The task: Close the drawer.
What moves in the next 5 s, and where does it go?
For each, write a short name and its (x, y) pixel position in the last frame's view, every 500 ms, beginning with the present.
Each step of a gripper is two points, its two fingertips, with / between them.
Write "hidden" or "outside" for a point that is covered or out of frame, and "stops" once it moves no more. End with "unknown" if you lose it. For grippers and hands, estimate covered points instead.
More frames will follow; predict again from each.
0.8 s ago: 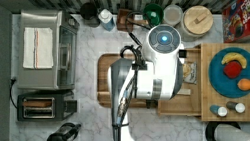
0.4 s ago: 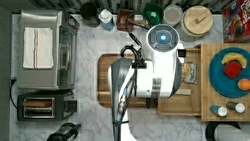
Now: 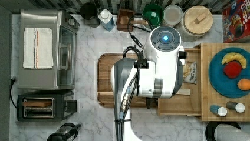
wooden drawer with black handle: (179, 81) (179, 81) (179, 81) (179, 81) (179, 81) (181, 81) (185, 81) (188, 81) (195, 81) (205, 81) (215, 81)
small bag of chips: (179, 71) (179, 71) (179, 71) (179, 71) (179, 71) (181, 71) (185, 71) (189, 71) (195, 71) hidden hidden
pale wooden block: (179, 92) (179, 92) (179, 92) (179, 92) (179, 92) (181, 92) (185, 92) (189, 92) (195, 92) hidden hidden
robot gripper: (156, 59)/(156, 62) (146, 62)/(146, 65) (136, 65)/(137, 67) (128, 71)/(130, 73) (126, 77)/(128, 79) (133, 78)/(134, 80) (142, 78)/(144, 80) (151, 78)/(153, 80) (161, 77)/(162, 78) (171, 75)/(173, 77) (182, 74)/(184, 75)

